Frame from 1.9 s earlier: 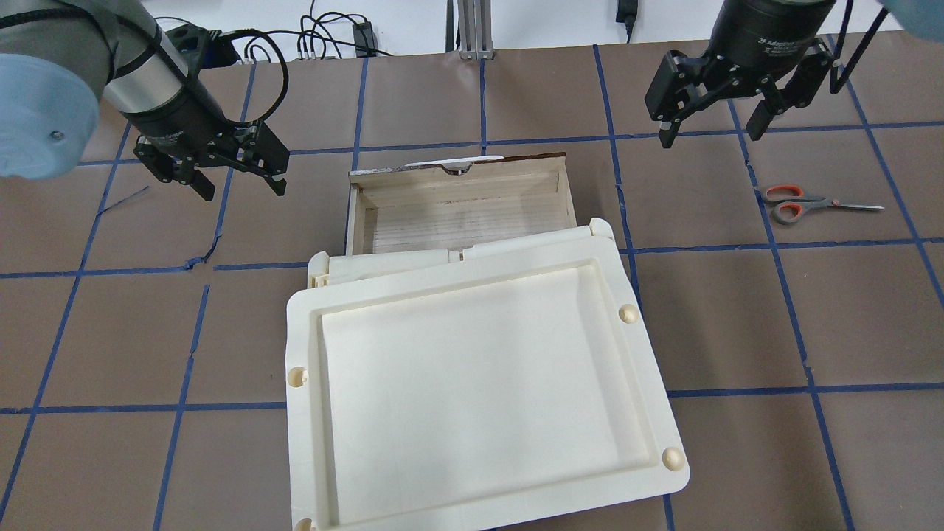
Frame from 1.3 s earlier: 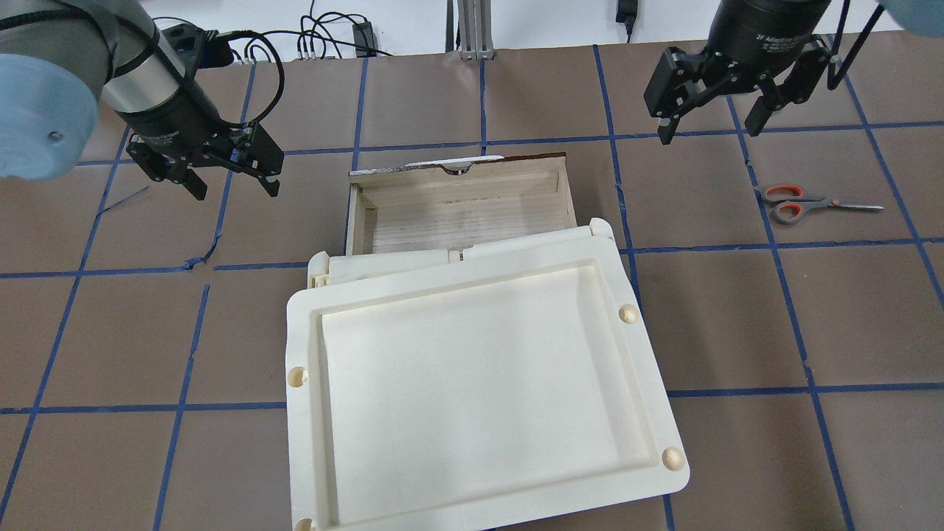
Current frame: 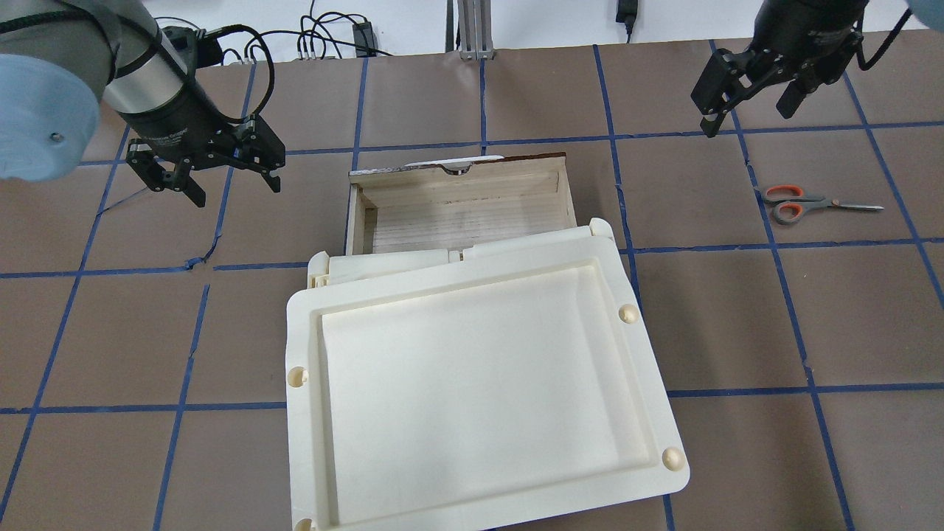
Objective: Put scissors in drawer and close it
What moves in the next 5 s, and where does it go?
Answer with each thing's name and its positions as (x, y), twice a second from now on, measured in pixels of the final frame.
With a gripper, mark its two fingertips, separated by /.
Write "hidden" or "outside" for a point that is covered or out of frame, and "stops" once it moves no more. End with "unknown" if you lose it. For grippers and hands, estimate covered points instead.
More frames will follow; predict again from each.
scissors with orange and grey handles: (816, 204) (816, 204) (816, 204) (816, 204) (816, 204) (816, 204) (816, 204) (816, 204) (823, 209) (816, 170) (742, 133)
robot's right gripper: (708, 131)/(779, 113) (740, 146)/(796, 119) (794, 167)/(828, 128) (836, 177)/(848, 130) (850, 196)/(844, 150) (845, 211)/(833, 167) (833, 228)/(818, 185) (831, 223)/(818, 186) (827, 211)/(823, 197) (832, 177)/(828, 162) (757, 131)/(751, 115)

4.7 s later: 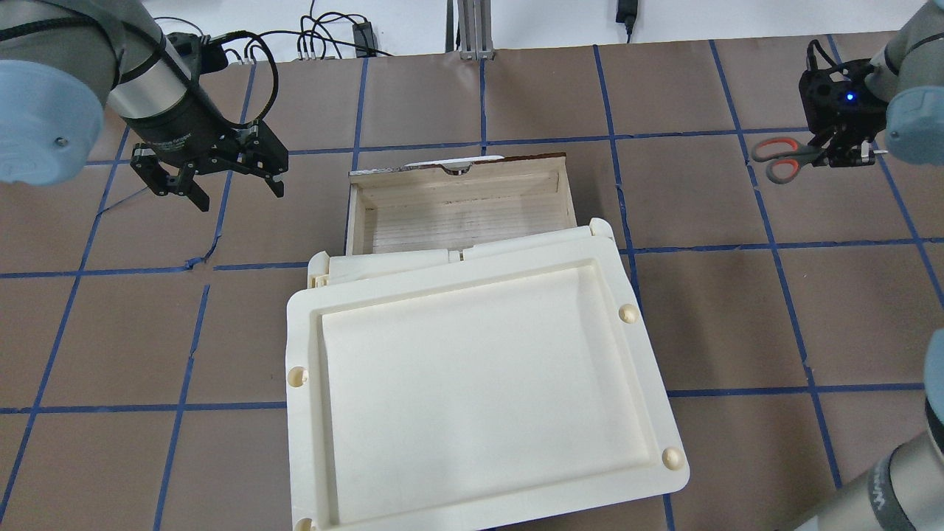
scissors with orange and grey handles: (814, 156) (706, 122) (563, 151) (505, 175) (460, 198) (457, 211) (453, 224) (458, 231) stops
robot's right gripper: (820, 161)/(815, 145) (712, 123)/(706, 106) (570, 157)/(567, 139) (506, 188)/(502, 170) (471, 207)/(469, 189) (458, 227)/(456, 210) (459, 234)/(458, 217) (466, 240)/(465, 224) (466, 244)/(465, 227) (464, 246)/(464, 216) (488, 199)/(507, 150)

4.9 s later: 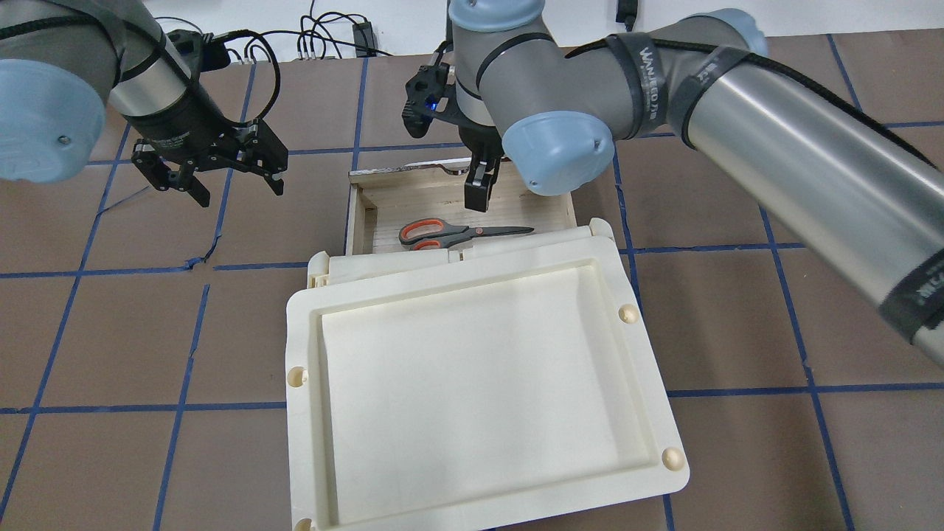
robot's left gripper: (211, 200)/(278, 188) (213, 202)/(279, 190) (211, 203)/(278, 192) (206, 199)/(274, 190) (205, 203)/(273, 195) (210, 206)/(277, 197) (211, 208)/(278, 199) (209, 209)/(277, 200) (206, 214)/(275, 204) (198, 220)/(268, 211) (198, 197)/(265, 190)
robot's right gripper: (481, 207)/(496, 158) (552, 161)/(592, 116) (619, 140)/(683, 111) (631, 110)/(711, 103) (655, 126)/(738, 119) (676, 142)/(758, 136) (677, 156)/(759, 150) (685, 165)/(770, 160) (699, 138)/(789, 132) (685, 105)/(773, 100) (670, 110)/(756, 103)

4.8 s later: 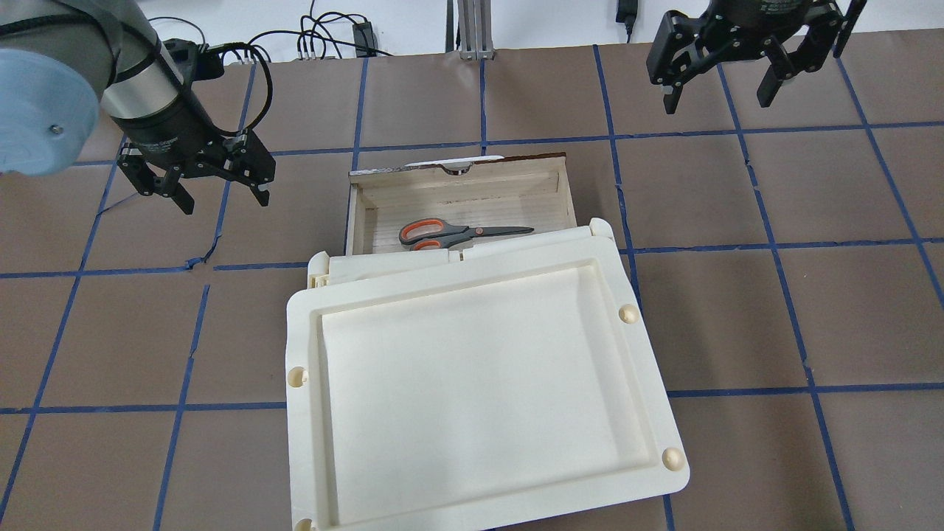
scissors with orange and grey handles: (462, 233) (462, 233) (462, 233) (462, 233) (462, 233) (462, 233) (460, 237) (458, 245) (458, 255) hidden hidden
wooden drawer with white handle: (460, 211) (460, 211) (460, 211) (460, 211) (460, 211) (460, 211) (459, 215) (456, 223) (456, 233) (458, 249) (459, 265)
robot's left gripper: (194, 210)/(263, 202) (210, 181)/(274, 176) (255, 136)/(311, 127) (281, 133)/(331, 122) (303, 151)/(350, 137) (320, 178)/(366, 159) (325, 195)/(372, 174) (330, 209)/(377, 186) (328, 219)/(377, 195) (325, 236)/(375, 211) (326, 252)/(377, 227)

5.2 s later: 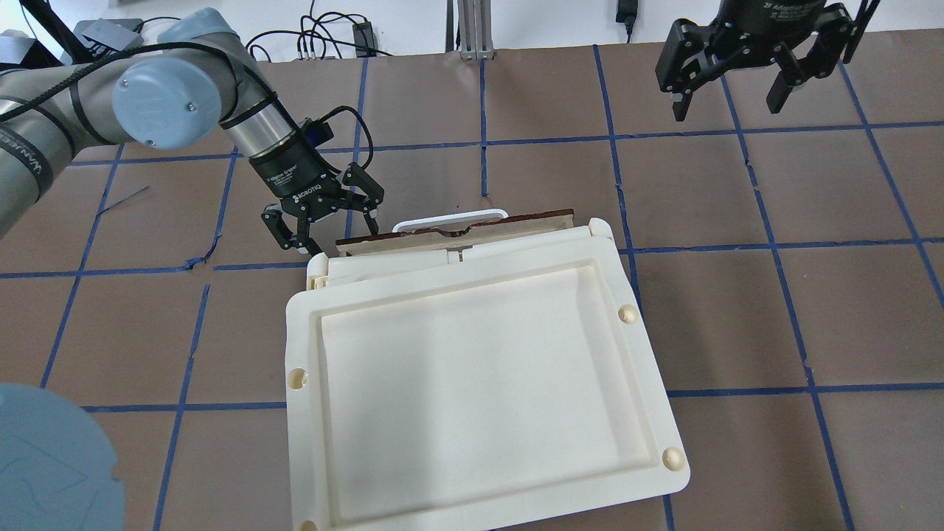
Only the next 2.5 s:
robot's left gripper: (327, 261)/(379, 236) (334, 284)/(389, 259) (337, 297)/(394, 273) (335, 254)/(389, 234) (275, 183)/(334, 175) (214, 164)/(280, 157)

